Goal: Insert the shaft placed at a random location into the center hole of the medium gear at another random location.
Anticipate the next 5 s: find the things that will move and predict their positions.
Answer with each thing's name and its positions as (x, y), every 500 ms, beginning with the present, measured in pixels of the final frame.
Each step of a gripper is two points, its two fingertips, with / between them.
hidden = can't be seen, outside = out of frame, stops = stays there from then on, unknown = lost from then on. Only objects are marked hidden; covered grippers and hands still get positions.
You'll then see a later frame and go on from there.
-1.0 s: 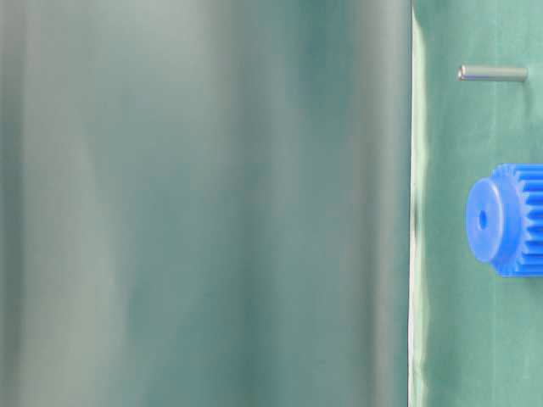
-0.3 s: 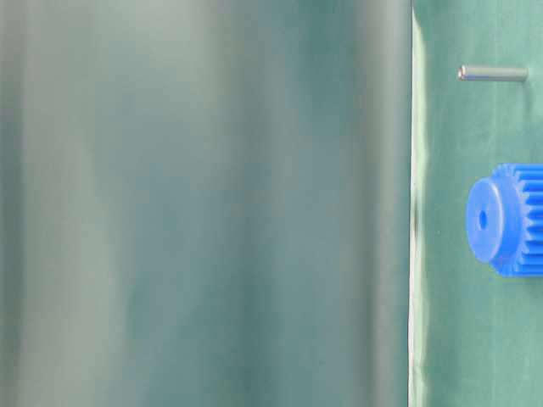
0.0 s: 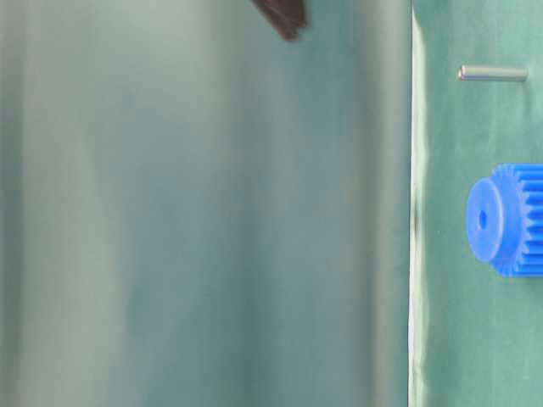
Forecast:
silver metal shaft: (493, 73) (493, 73) (493, 73) (494, 73) (485, 72) (414, 65) (403, 78) (410, 138) (419, 208) (434, 222) (450, 223)
black robot gripper: (292, 38)/(303, 26) (430, 65)/(405, 64) (477, 79)/(449, 75) (474, 80)/(456, 77) (459, 79)/(451, 78) (387, 72)/(384, 71) (377, 85)/(374, 83) (384, 146)/(381, 144) (391, 217)/(390, 213) (406, 233)/(404, 228) (422, 237)/(421, 231)

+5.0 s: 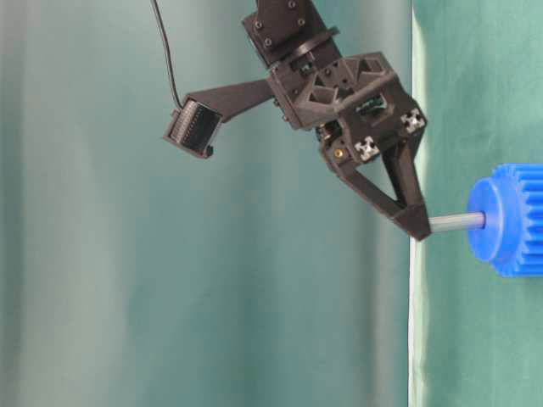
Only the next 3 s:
silver metal shaft: (451, 223) (470, 221) (478, 221) (487, 220) (496, 220) (501, 220) (503, 220)
black robot gripper: (423, 237)/(421, 231) (442, 234)/(440, 229) (450, 233)/(448, 227) (459, 231)/(457, 226) (468, 230)/(465, 225) (472, 228)/(467, 222) (471, 237)/(443, 220)

